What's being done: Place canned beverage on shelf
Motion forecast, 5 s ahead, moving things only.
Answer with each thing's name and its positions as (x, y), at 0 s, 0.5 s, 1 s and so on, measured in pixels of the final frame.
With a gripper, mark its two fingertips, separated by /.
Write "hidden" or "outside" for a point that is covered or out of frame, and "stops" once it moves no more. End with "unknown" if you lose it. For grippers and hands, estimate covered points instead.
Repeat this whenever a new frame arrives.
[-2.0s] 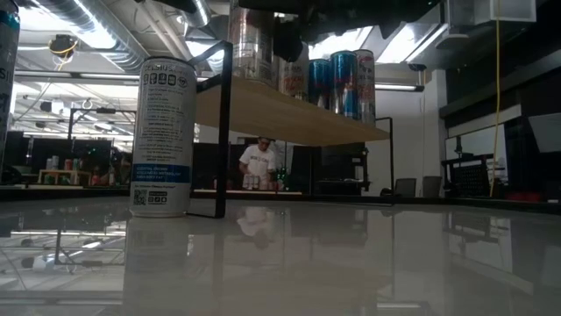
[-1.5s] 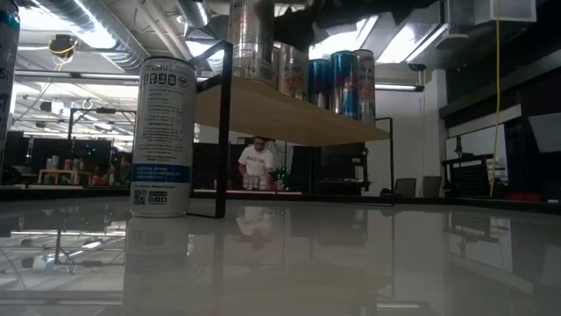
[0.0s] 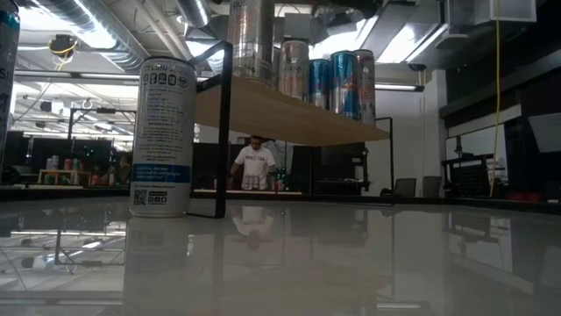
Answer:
silver and orange Celsius can: (252, 37) (252, 37) (252, 37) (252, 37) (252, 37) (257, 40) (280, 46) (298, 55) (299, 55) (299, 58) (296, 60)
robot's left gripper: outside outside outside outside (259, 4)/outside (270, 25)/(268, 3) (281, 16)/outside (303, 45)/(311, 32) (304, 47)/(312, 34) (302, 48)/(311, 36) (300, 50)/(310, 39)
robot's right gripper: outside outside/(332, 1) outside/(333, 2) outside/(334, 4) outside/(334, 4) outside/(334, 4) outside outside outside outside outside

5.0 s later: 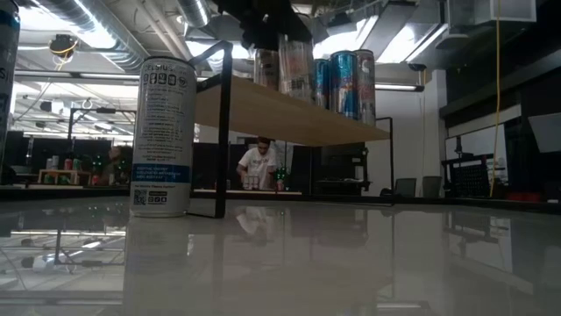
robot's left gripper: (300, 50)/(310, 39) (299, 49)/(312, 34) (298, 45)/(311, 30) (298, 30)/(309, 13) (288, 28)/(298, 13) (275, 23)/(278, 4) (272, 36)/(280, 20) (281, 42)/(289, 27) (283, 39)/(289, 22) (286, 36)/(294, 17) (293, 26)/(304, 6)
robot's right gripper: outside outside outside outside outside outside/(324, 15) (321, 5)/(319, 31) (319, 8)/(319, 32) (318, 10)/(320, 33) outside/(329, 17) outside/(333, 12)

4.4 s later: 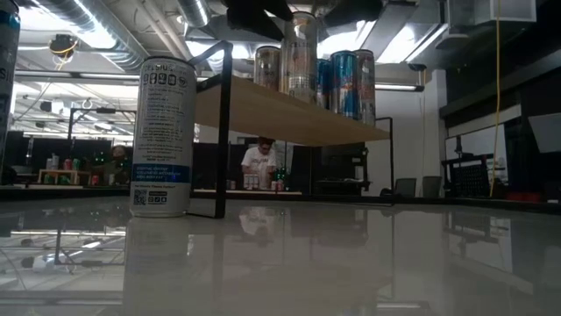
silver and orange Celsius can: (301, 59) (304, 60) (307, 62) (310, 64) (314, 66) (318, 68) stops
robot's left gripper: (283, 39)/(290, 21) (293, 27)/(303, 6) (293, 27)/(306, 9) (288, 49)/(299, 34) (298, 62)/(310, 50) (307, 54)/(320, 41) (309, 52)/(323, 39) (309, 52)/(323, 39) (283, 16)/outside (170, 8)/outside outside
robot's right gripper: outside/(326, 21) outside/(333, 11) outside/(333, 13) outside/(342, 26) (342, 16)/(338, 42) (338, 30)/(335, 51) (335, 38)/(337, 54) (335, 39)/(337, 54) (337, 36)/(338, 53) stops

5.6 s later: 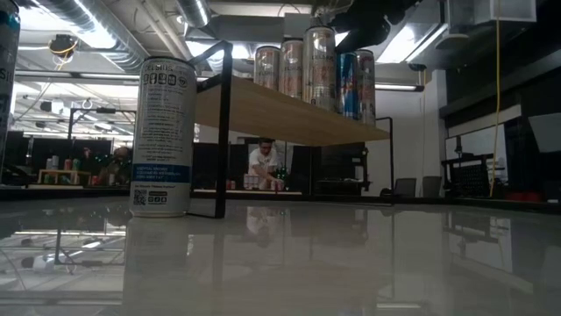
silver and light blue Celsius can: (2, 101) (2, 101) (2, 101) (2, 101) (2, 101) (28, 57) (191, 2) (198, 13) (203, 22) (206, 27) (210, 33)
robot's left gripper: outside outside outside outside/(7, 47) outside outside outside outside (199, 8)/outside (208, 25)/(212, 6) (209, 28)/(212, 9)
robot's right gripper: (338, 33)/(337, 52) (339, 34)/(338, 53) (339, 34)/(338, 53) (339, 34)/(338, 53) (342, 37)/(340, 56) (342, 35)/(340, 55) (343, 33)/(339, 54) (349, 21)/(339, 50) (352, 16)/(339, 47) stops

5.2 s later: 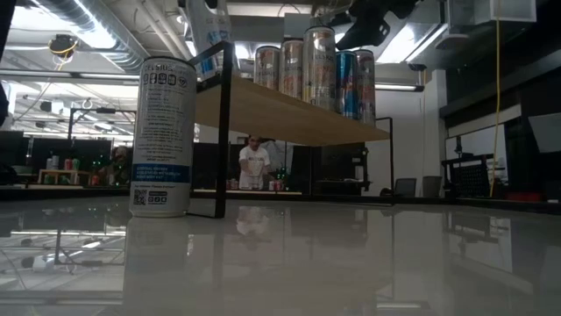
robot's left gripper: (209, 28)/(212, 9) (214, 29)/(218, 6) (217, 28)/(222, 5) (217, 29)/(222, 8) (222, 28)/(228, 6) (223, 27)/(229, 5) (237, 19)/outside outside outside (87, 33)/(89, 13) (111, 63)/(115, 40)

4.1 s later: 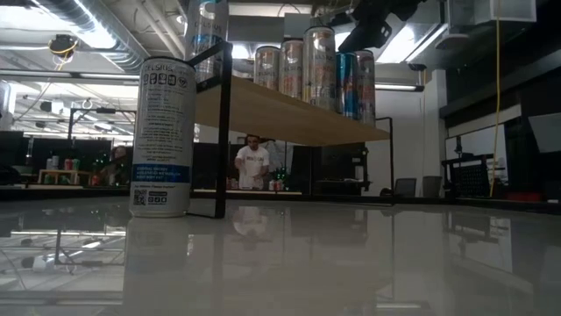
silver and light blue Celsius can: (207, 39) (207, 39) (207, 39) (207, 39) (209, 39) (214, 42) (227, 47) (242, 52) (246, 55) (246, 58) (245, 61)
robot's left gripper: outside (86, 45)/(87, 24) (121, 60)/(128, 36) (156, 48)/(168, 28) (174, 50)/(180, 40) (193, 52)/(199, 46) (200, 69)/(207, 66) (222, 84)/(229, 82) (226, 85)/(233, 80) (247, 80)/(255, 74) (246, 86)/(255, 82)

